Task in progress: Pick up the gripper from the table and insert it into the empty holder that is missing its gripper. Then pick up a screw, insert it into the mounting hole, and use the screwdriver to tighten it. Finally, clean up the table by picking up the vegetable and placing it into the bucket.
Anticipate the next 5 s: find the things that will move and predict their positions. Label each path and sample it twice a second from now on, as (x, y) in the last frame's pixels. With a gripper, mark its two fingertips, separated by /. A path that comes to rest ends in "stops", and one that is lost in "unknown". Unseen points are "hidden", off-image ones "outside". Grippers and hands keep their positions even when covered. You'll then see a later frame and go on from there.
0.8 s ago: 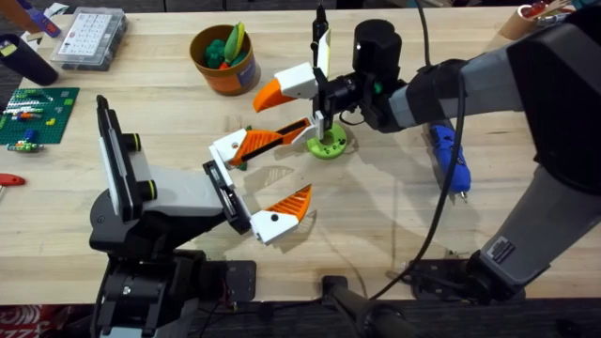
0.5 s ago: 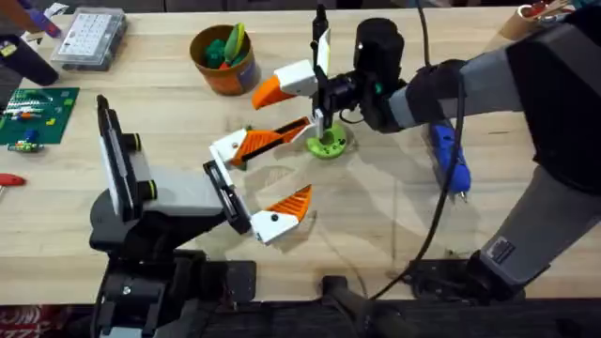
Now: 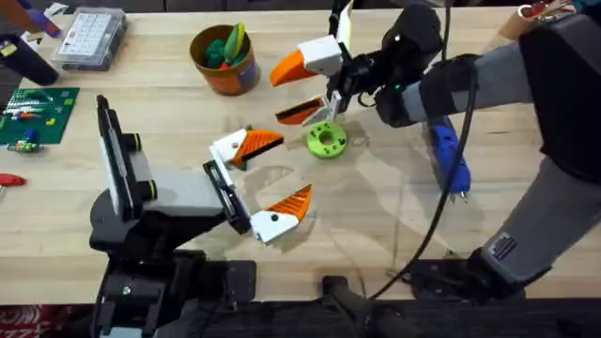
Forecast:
robot's right gripper: (274, 79)/(277, 113) (285, 117)/(290, 149) (281, 116)/(283, 142) (273, 118)/(276, 142) (272, 129)/(273, 135) (273, 133)/(273, 133) (267, 132)/(267, 132) (265, 131)/(265, 131) (264, 130)/(264, 130) (261, 125)/(264, 135) (254, 111)/(262, 139)

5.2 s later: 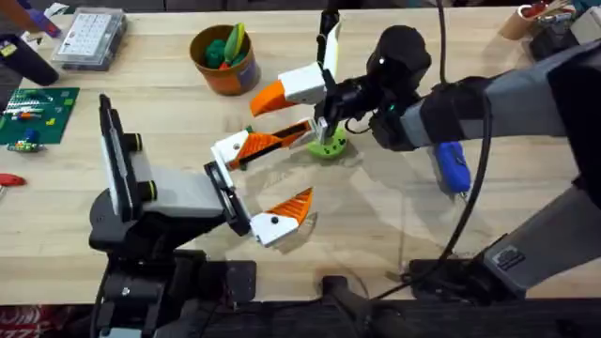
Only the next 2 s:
robot's right gripper: (255, 109)/(262, 137) (264, 105)/(271, 130) (292, 39)/(305, 64) (335, 72)/(365, 73) (370, 113)/(407, 93)

